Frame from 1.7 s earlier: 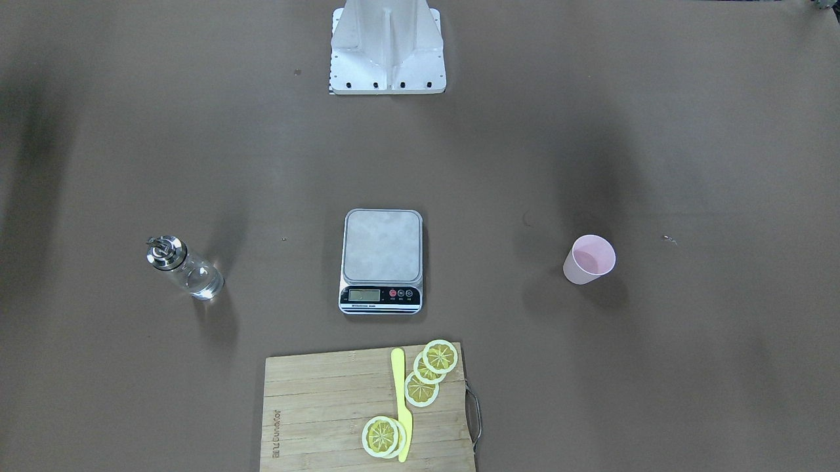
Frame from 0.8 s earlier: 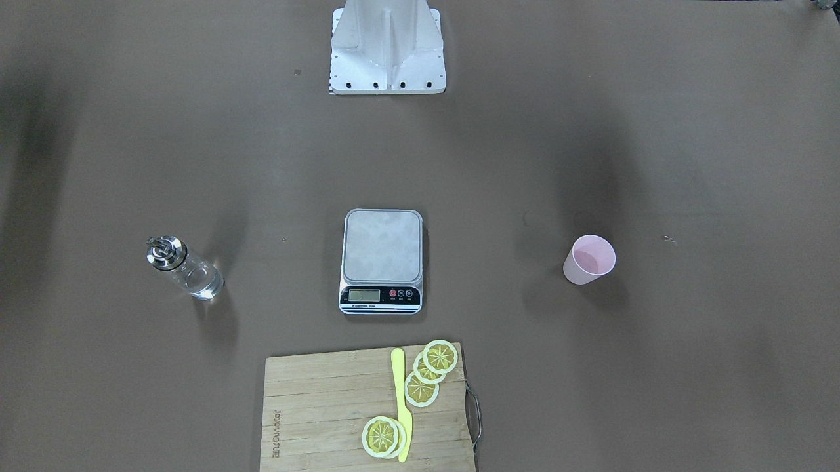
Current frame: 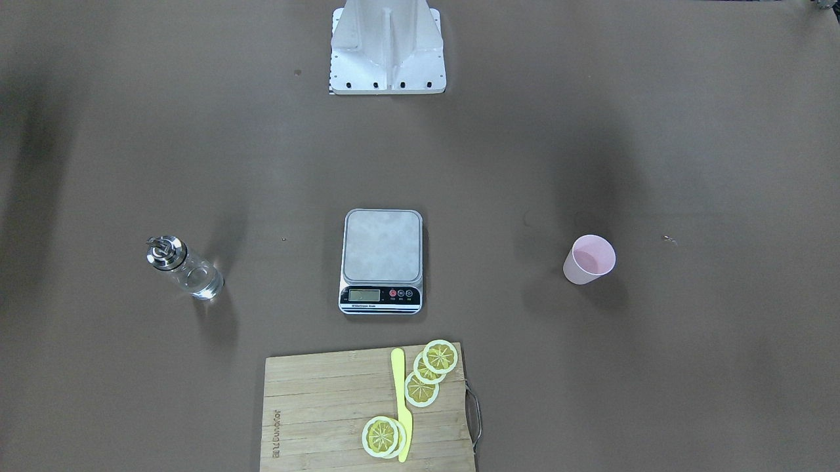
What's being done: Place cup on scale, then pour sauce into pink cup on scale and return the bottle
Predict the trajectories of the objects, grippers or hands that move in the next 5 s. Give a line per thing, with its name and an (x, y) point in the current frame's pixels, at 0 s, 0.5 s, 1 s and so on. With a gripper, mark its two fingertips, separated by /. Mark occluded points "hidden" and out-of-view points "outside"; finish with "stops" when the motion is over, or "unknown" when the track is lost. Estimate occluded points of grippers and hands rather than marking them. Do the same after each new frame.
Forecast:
pink plastic cup: (589, 260) (589, 260) (589, 260) (589, 260) (589, 260) (589, 260) (589, 260) (578, 259) (541, 255) (503, 252) (461, 247)
robot's left gripper: outside outside outside (791, 239)/(739, 241) (674, 244)/(625, 246) (654, 249)/(606, 252) (643, 258)/(598, 260) (628, 260)/(594, 261) (601, 258)/(600, 258) (564, 258)/(563, 258) (471, 236)/(470, 236)
robot's right gripper: outside outside outside outside outside outside outside outside outside (4, 161)/outside (55, 157)/outside

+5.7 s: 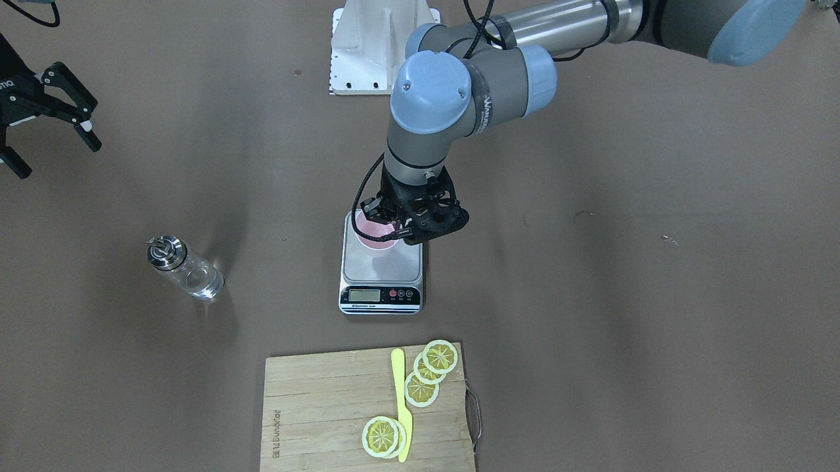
robot's left gripper: (397, 225)/(396, 225) (393, 228)/(392, 229) (407, 235)/(387, 240) (436, 228)/(385, 240) (472, 235)/(421, 245) (483, 238)/(433, 249) (493, 241)/(444, 252) (497, 242)/(448, 253) stops
robot's right gripper: (97, 149)/(32, 173) (101, 148)/(36, 172) (108, 149)/(42, 174) (118, 155)/(52, 179) (155, 173)/(95, 194) (180, 201)/(125, 221) (200, 219)/(149, 238) (209, 238)/(159, 256) (217, 249)/(166, 267) (217, 260)/(168, 277) (214, 264)/(166, 280)

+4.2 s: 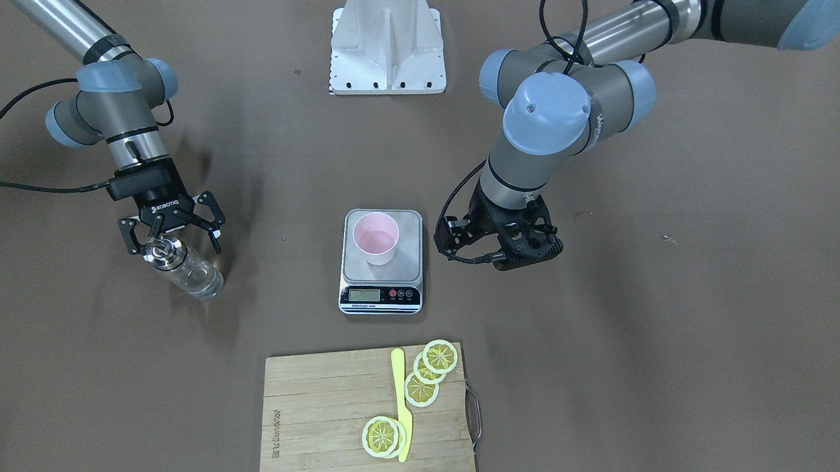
glass bottle with metal spout: (186, 269) (186, 269) (186, 269) (188, 276) (198, 282) (220, 282) (235, 269) (246, 250) (254, 250) (262, 249) (270, 257)
robot's left gripper: (499, 244)/(450, 255) (500, 246)/(451, 257) (500, 246)/(452, 257) (513, 253)/(463, 263) (613, 267)/(559, 274) (758, 277)/(696, 272) (799, 273)/(736, 266) (801, 274)/(739, 269) (801, 278)/(740, 273) (801, 286)/(741, 280) (801, 288)/(742, 283)
robot's right gripper: (218, 253)/(166, 271) (216, 262)/(168, 278) (212, 267)/(170, 281) (207, 277)/(168, 290) (221, 289)/(178, 303) (236, 293)/(194, 304) (250, 277)/(216, 281) (256, 254)/(235, 255) (262, 244)/(248, 242) (263, 253)/(252, 251) (274, 267)/(265, 266)

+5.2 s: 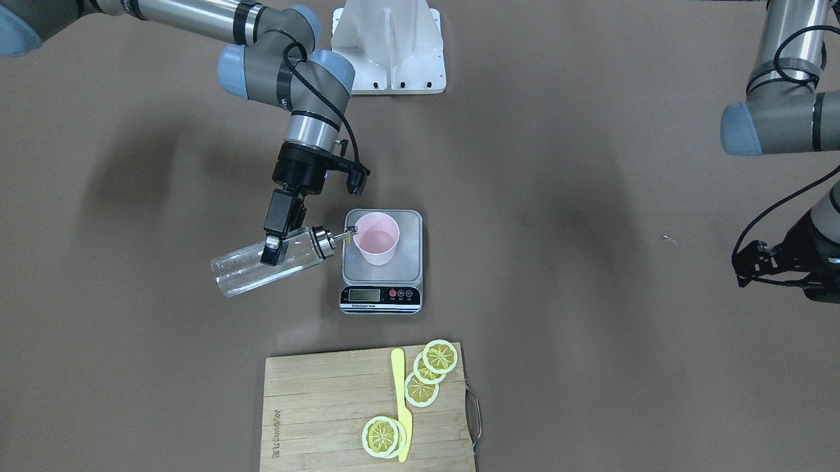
glass bottle with metal spout: (273, 260) (274, 255) (275, 252) (276, 251) (279, 257) (248, 271) (216, 285) (195, 295) (176, 304) (171, 311) (166, 317)
robot's right gripper: (274, 268)/(266, 267) (271, 267)/(267, 263) (273, 261)/(273, 254) (274, 262)/(272, 254) (284, 266)/(272, 262) (263, 282)/(238, 284) (226, 290)/(185, 296) (205, 296)/(159, 304) (201, 311)/(159, 319) (194, 317)/(153, 325) (190, 321)/(148, 329)

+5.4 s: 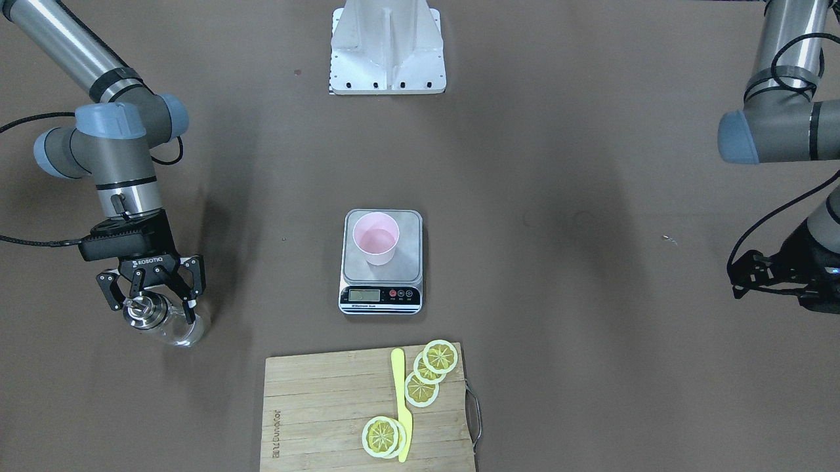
robot's left gripper: (798, 301)/(738, 294) (798, 301)/(738, 295) (798, 301)/(738, 294) (798, 301)/(738, 295) (801, 302)/(741, 296) (802, 302)/(741, 296) (803, 301)/(743, 295) (811, 299)/(751, 294) outside/(791, 291) outside outside
robot's right gripper: (188, 323)/(147, 330) (188, 324)/(147, 331) (189, 322)/(148, 330) (197, 315)/(140, 328) (192, 307)/(136, 321) (172, 279)/(116, 294) (110, 266)/(52, 281) outside outside outside outside

